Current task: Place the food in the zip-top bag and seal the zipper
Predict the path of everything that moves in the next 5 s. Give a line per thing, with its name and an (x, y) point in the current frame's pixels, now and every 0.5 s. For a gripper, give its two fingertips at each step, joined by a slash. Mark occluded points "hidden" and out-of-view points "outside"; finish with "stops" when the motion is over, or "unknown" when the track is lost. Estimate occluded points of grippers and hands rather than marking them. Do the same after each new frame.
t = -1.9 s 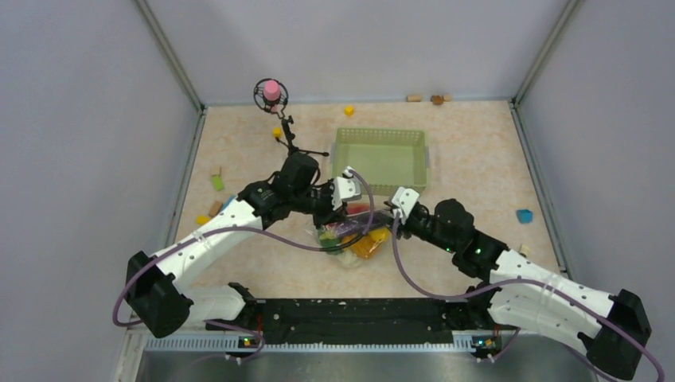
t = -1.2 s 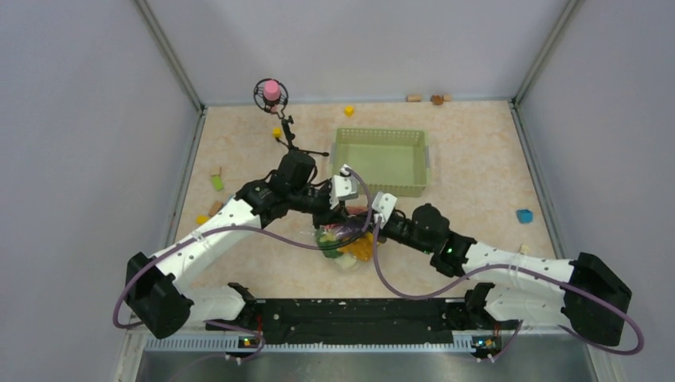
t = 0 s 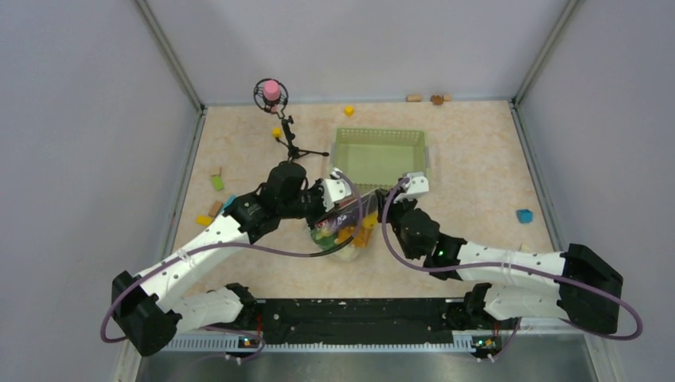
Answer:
polka-dot zip-top bag with toy food: (346, 225) (353, 212) (380, 209) (351, 227) (345, 221) (355, 208) (358, 212) (361, 219) (362, 233) (364, 246) (361, 250)
left gripper: (333, 214)/(336, 210) (346, 196)/(350, 191) (386, 186)/(389, 181) (344, 198)/(348, 193) (338, 194)/(343, 190) (345, 182)/(346, 175) (327, 179)/(313, 159) (318, 185)/(300, 159) (330, 210)/(322, 190) (341, 235)/(344, 220) (345, 239)/(349, 228)
right gripper: (377, 194)/(381, 190) (383, 200)/(409, 191) (388, 220)/(413, 204) (384, 249)/(409, 222) (379, 260)/(406, 229) (374, 247)/(398, 222) (369, 217)/(381, 204) (365, 201)/(368, 196) (364, 213)/(366, 208) (363, 225)/(363, 220) (372, 229)/(372, 223)

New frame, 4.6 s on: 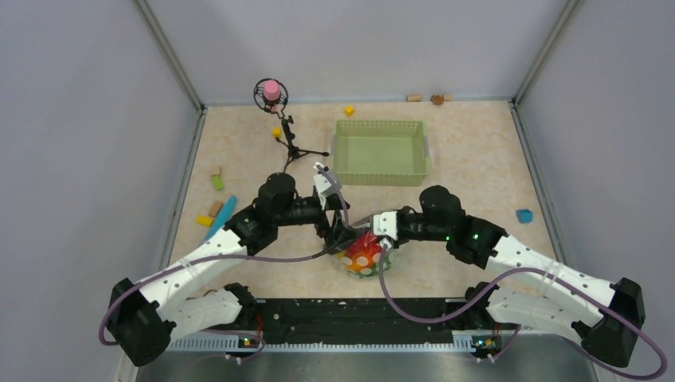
polka-dot zip-top bag with toy food: (364, 250) (360, 250) (357, 249) (353, 252) (352, 255) (356, 256) (361, 256) (367, 250) (374, 244) (356, 236) (353, 239)
left gripper: (344, 242)/(350, 228) (345, 238)/(349, 228) (346, 234)/(348, 229) (341, 238)/(342, 234) (340, 239)/(340, 235) (348, 233)/(349, 228) (351, 232)/(354, 224) (344, 244)/(349, 227) (337, 256)/(344, 229) (331, 228)/(335, 218) (346, 225)/(349, 221)
right gripper: (363, 228)/(363, 223) (375, 229)/(375, 223) (388, 230)/(388, 224) (384, 233)/(384, 228) (383, 236)/(383, 231) (384, 234)/(385, 229) (386, 232)/(388, 227) (391, 227)/(393, 222) (396, 222)/(398, 218) (395, 219)/(406, 200) (385, 228)/(389, 217)

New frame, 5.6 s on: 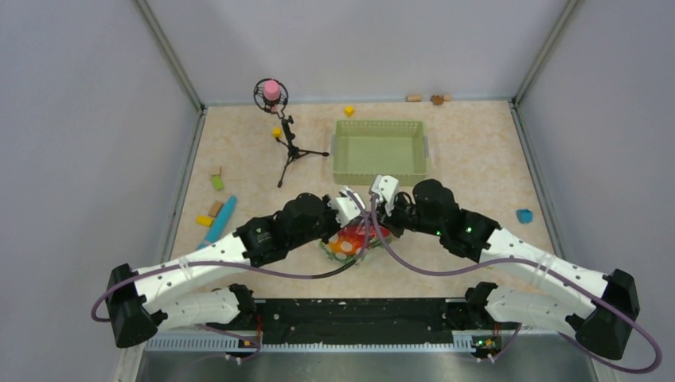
left gripper: (353, 225)/(356, 221) (349, 222)/(352, 217) (344, 223)/(347, 218) (349, 226)/(352, 222) (350, 226)/(353, 222) (351, 227)/(354, 223) (351, 227)/(354, 223) (347, 224)/(350, 220) (342, 222)/(345, 218) (323, 220)/(326, 214) (329, 226)/(332, 221)
right gripper: (373, 221)/(376, 215) (385, 214)/(387, 209) (393, 209)/(395, 204) (375, 241)/(372, 212) (366, 234)/(364, 217) (359, 228)/(359, 221) (360, 227)/(360, 223) (361, 223)/(361, 219) (362, 219)/(363, 214) (375, 203)/(377, 198) (394, 201)/(396, 196)

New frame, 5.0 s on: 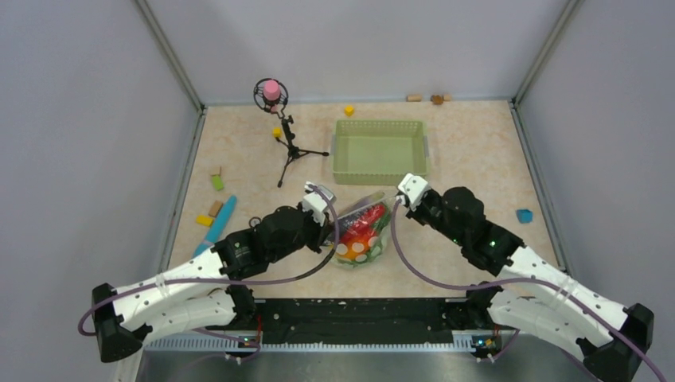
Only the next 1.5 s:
polka-dot zip-top bag with toy food: (361, 231) (410, 223) (427, 222) (433, 223)
left gripper: (329, 227)/(332, 222) (322, 225)/(326, 202) (297, 210)/(286, 179) (277, 202)/(254, 170)
right gripper: (395, 201)/(398, 196) (444, 199)/(446, 194) (460, 191)/(482, 184) (463, 201)/(477, 182)

